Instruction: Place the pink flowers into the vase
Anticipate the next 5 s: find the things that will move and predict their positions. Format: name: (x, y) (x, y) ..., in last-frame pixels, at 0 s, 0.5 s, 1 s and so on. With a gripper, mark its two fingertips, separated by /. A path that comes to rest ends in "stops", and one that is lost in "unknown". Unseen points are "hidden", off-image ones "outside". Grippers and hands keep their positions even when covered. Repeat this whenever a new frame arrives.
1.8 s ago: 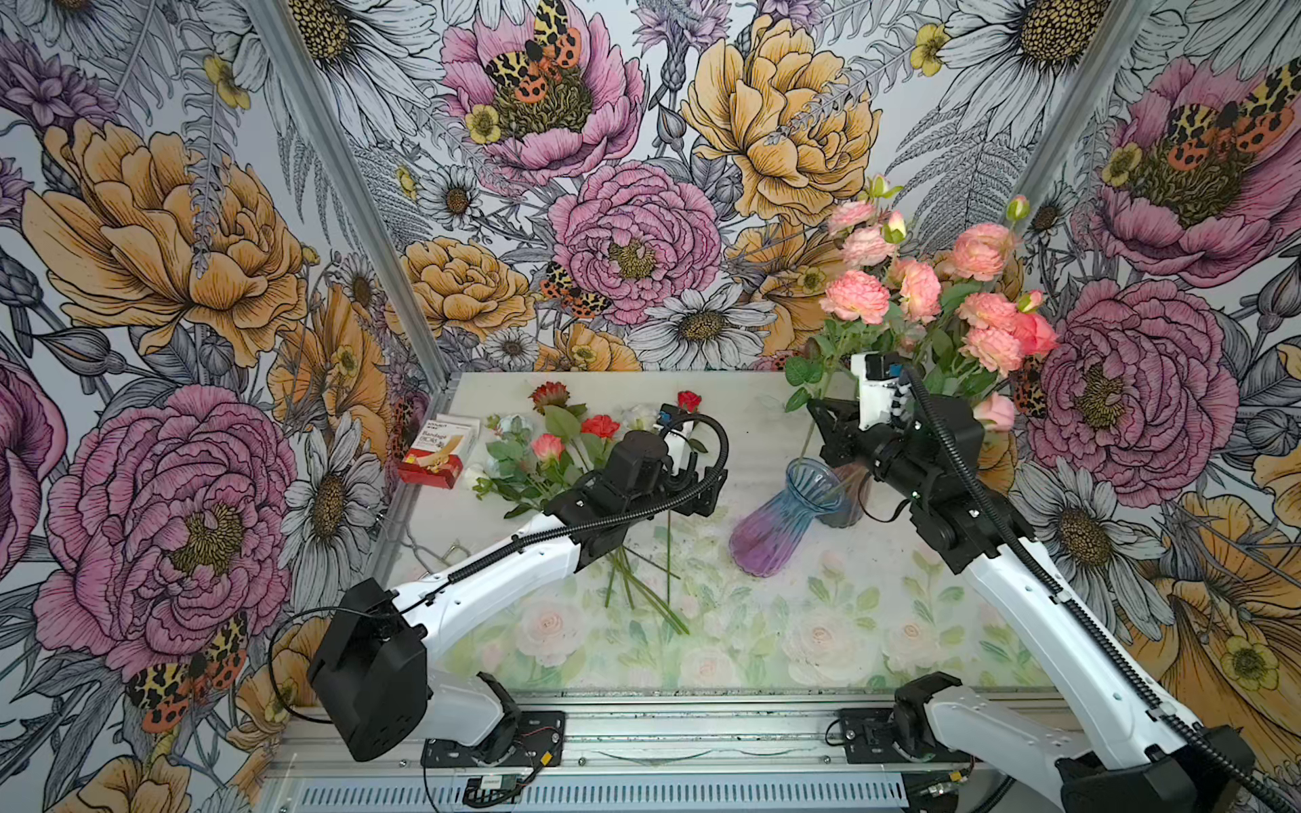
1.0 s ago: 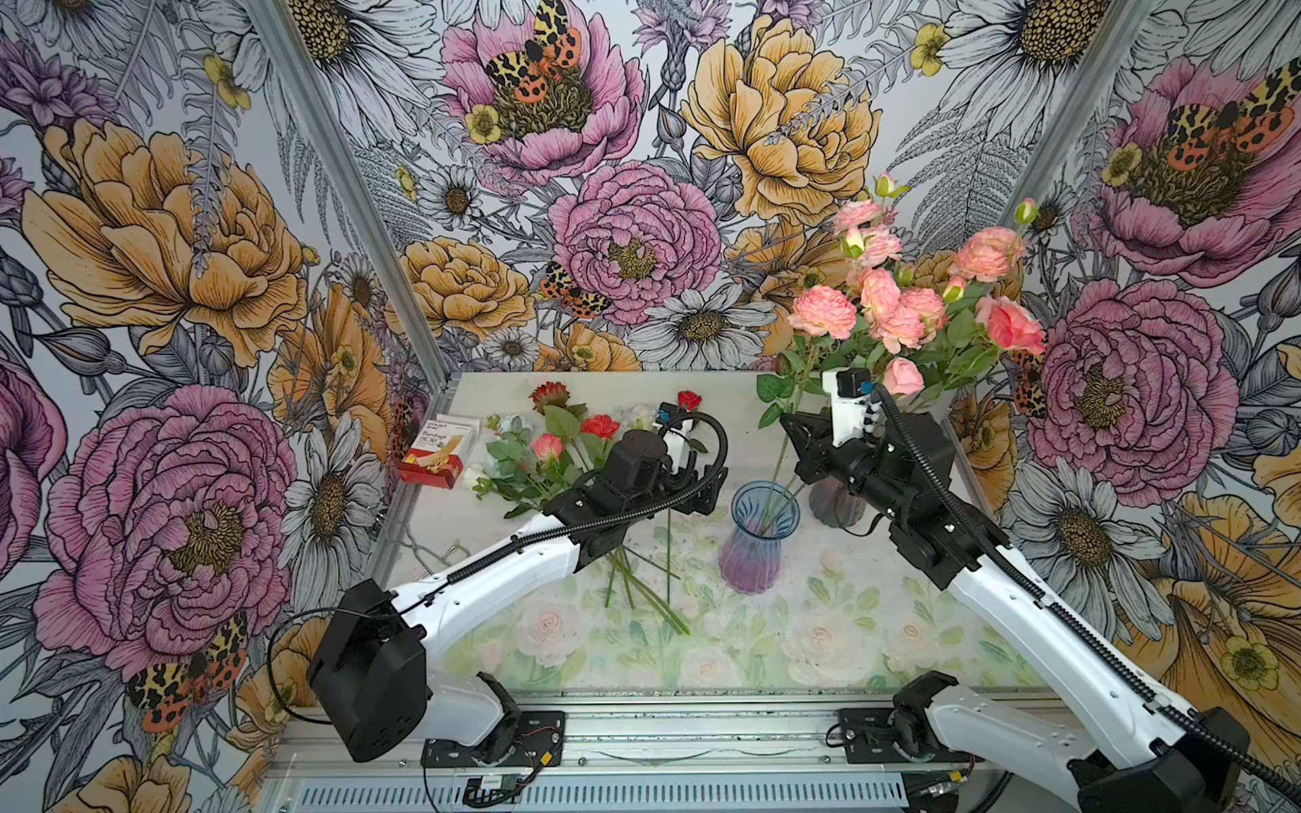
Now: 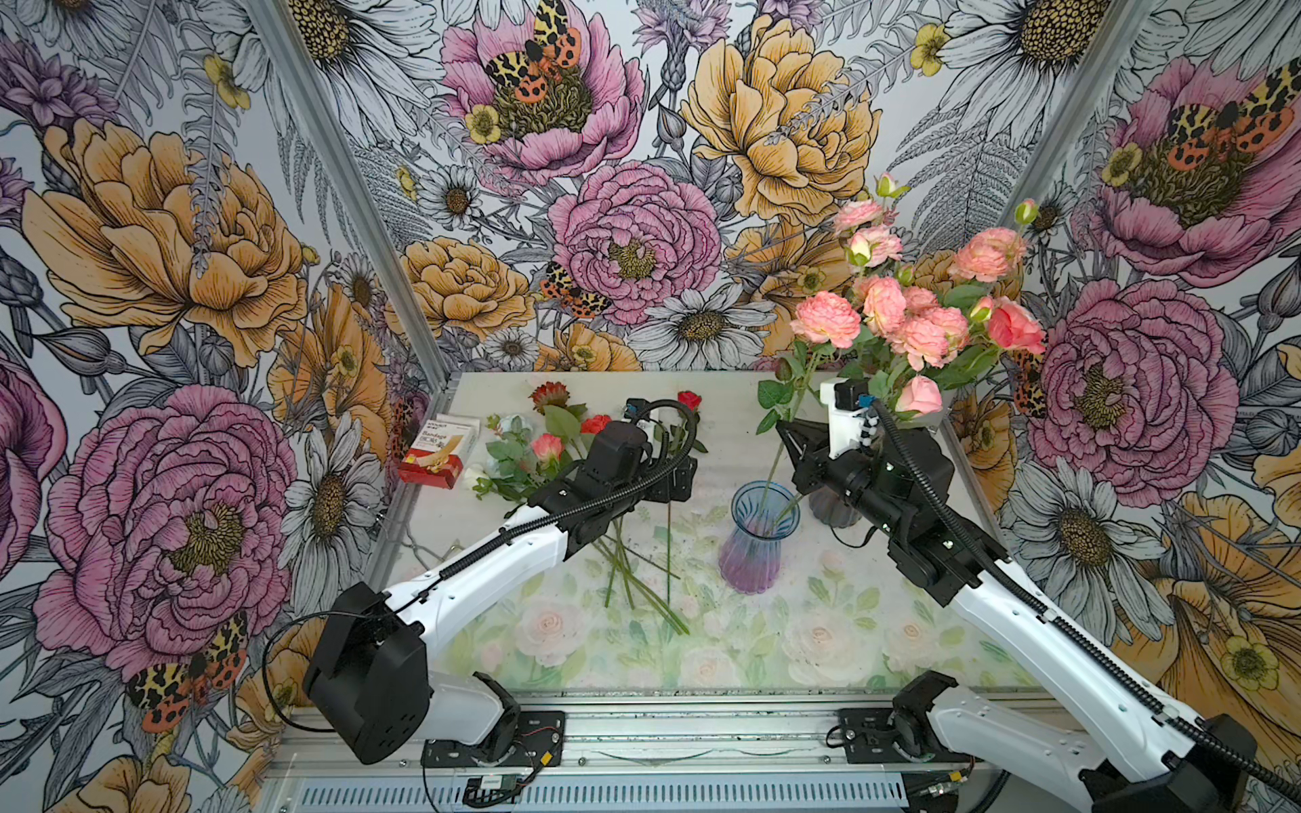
pink flower spray with bud: (811, 388) (790, 374) stops
coral pink rose: (592, 510) (592, 510) (592, 510) (592, 510) (592, 510) (592, 510) (592, 510) (592, 512) (585, 499) (570, 453) (563, 412)
left gripper: (679, 453)/(693, 472) (675, 452)/(690, 470) (661, 446)/(680, 465) (646, 445)/(671, 466) (607, 447)/(634, 466) (556, 446)/(585, 465) (562, 464)/(593, 481) (569, 474)/(585, 484) (571, 463)/(580, 469) (559, 426)/(567, 431) (555, 403)/(563, 408)
right gripper: (777, 425)/(783, 421) (768, 446)/(794, 432) (762, 459)/(808, 434) (755, 464)/(807, 429) (704, 472)/(748, 445) (627, 488)/(664, 478) (618, 489)/(655, 479) (622, 482)/(659, 472) (625, 480)/(662, 470) (627, 478)/(663, 468) (617, 479)/(651, 467)

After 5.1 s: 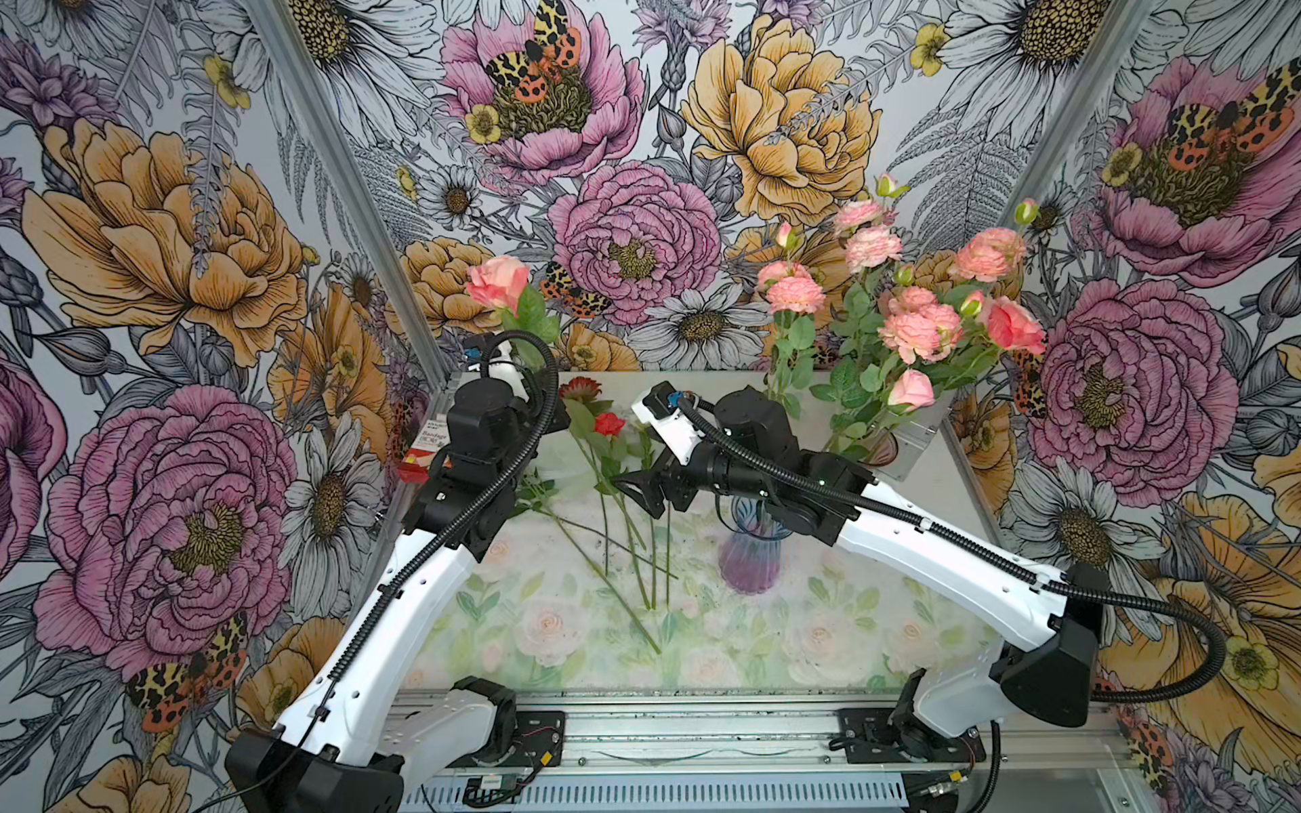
coral pink rose: (563, 404) (594, 396) (600, 399) (610, 398) (640, 369) (693, 326) (763, 310) (748, 367) (748, 391) (750, 410) (752, 425)
left gripper: (557, 400)/(565, 406) (588, 386)/(594, 394) (592, 386)/(598, 394) (593, 380)/(602, 394) (583, 373)/(599, 390) (580, 375)/(598, 394) (584, 391)/(598, 411) (585, 394)/(599, 414) (589, 394)/(603, 413) stops
right gripper: (612, 480)/(646, 467) (596, 457)/(628, 442) (602, 428)/(625, 405) (606, 415)/(614, 409) (636, 389)/(644, 382) (683, 354)/(691, 348) (745, 334)/(754, 327) (735, 380)/(743, 374) (734, 404)/(749, 394) (734, 424)/(758, 409) (736, 436)/(769, 420)

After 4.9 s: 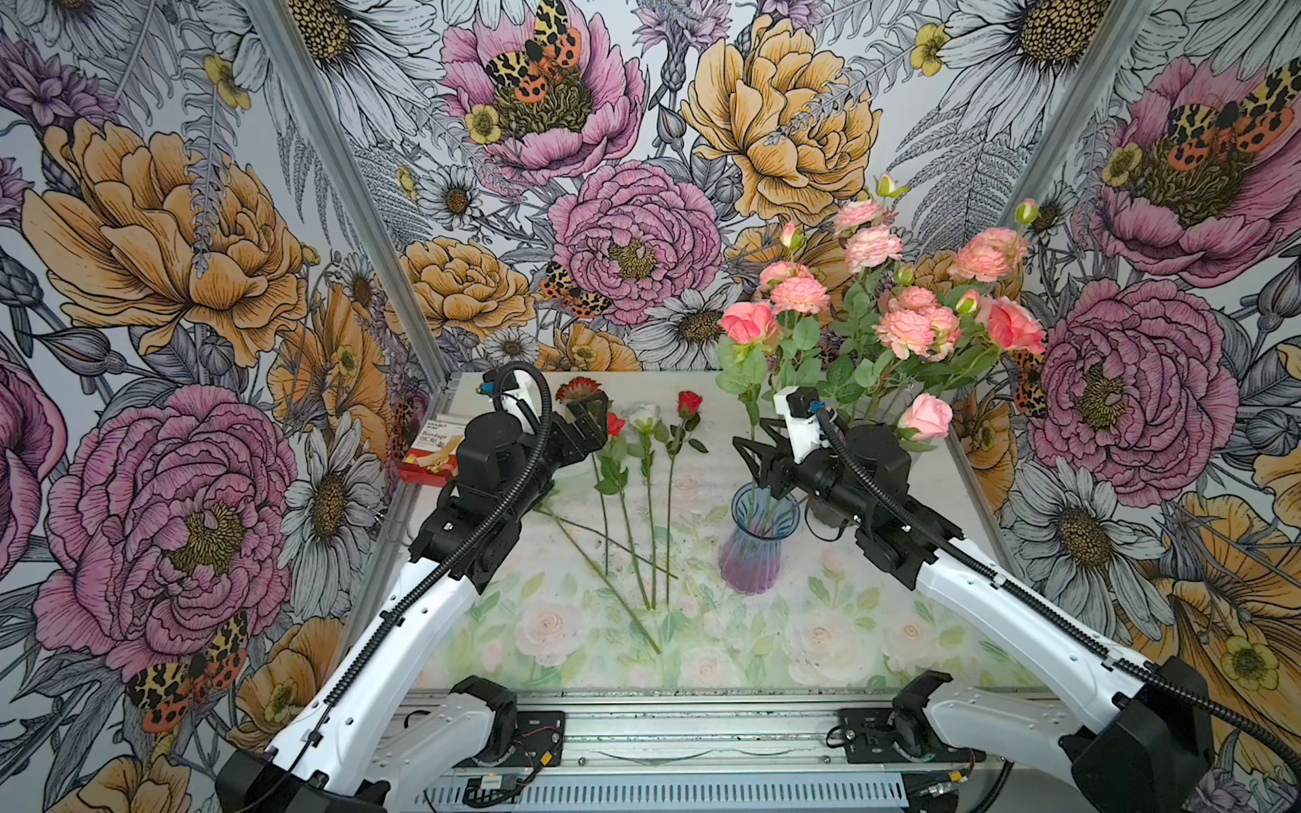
smoky pink glass vase: (846, 480) (846, 480) (846, 480) (846, 480) (846, 480) (846, 480) (846, 480) (846, 480) (846, 480) (836, 475) (819, 462)
left gripper: (596, 392)/(610, 409) (582, 382)/(595, 400) (557, 371)/(577, 379) (536, 368)/(567, 364) (533, 370)/(565, 366) (533, 376)/(562, 372) (533, 382)/(559, 379) stops
right gripper: (734, 439)/(764, 421) (741, 427)/(781, 416) (774, 387)/(821, 391) (874, 377)/(913, 376) (959, 417)/(992, 396) (933, 441)/(967, 421) (906, 465)/(941, 446) (883, 484)/(919, 465) (880, 486)/(913, 465) (869, 486)/(903, 465) (848, 486)/(884, 465)

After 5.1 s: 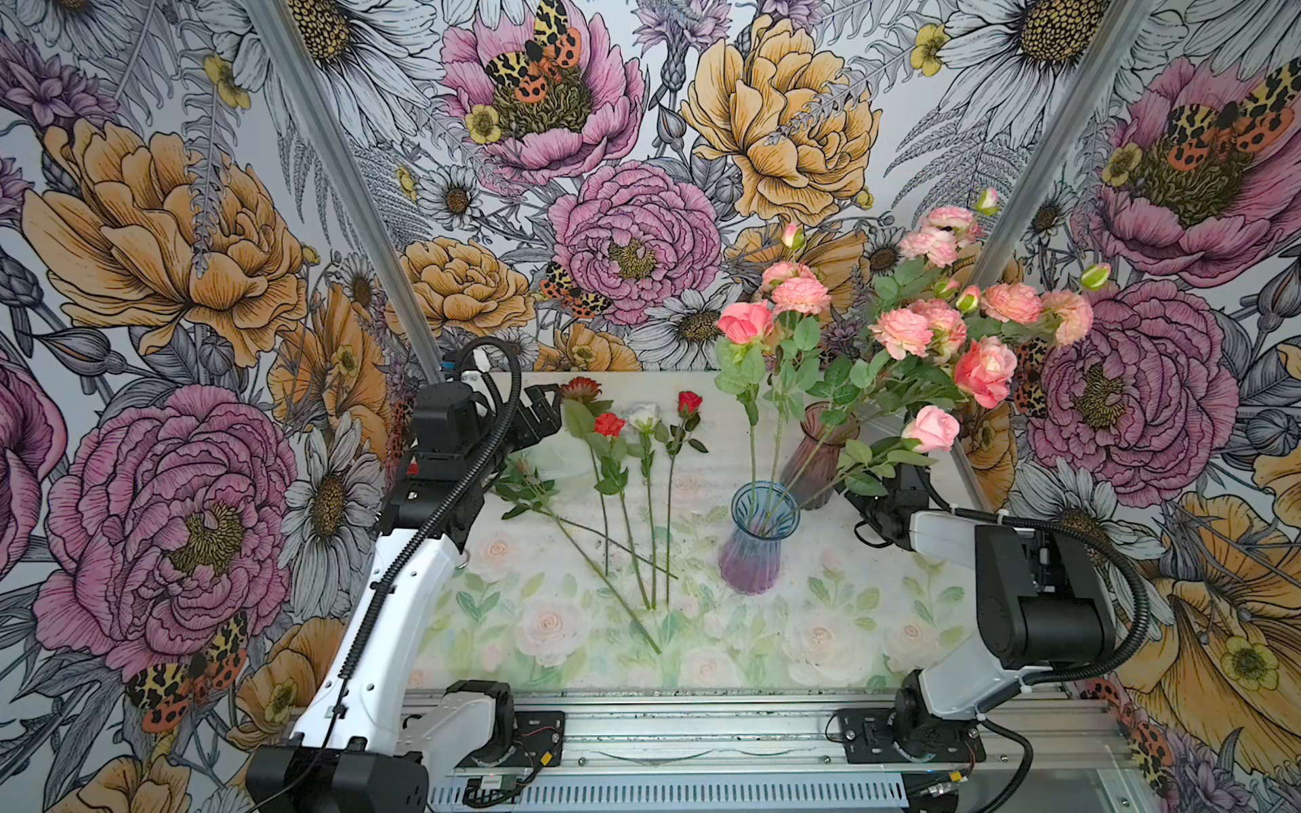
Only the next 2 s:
left gripper: (533, 386)/(559, 386) (528, 396)/(553, 396) (475, 457)/(513, 463) (479, 472)/(530, 477) (484, 476)/(541, 480)
right gripper: (844, 486)/(880, 465) (876, 484)/(911, 465) (871, 473)/(918, 464) (864, 483)/(916, 475) (862, 488)/(915, 480)

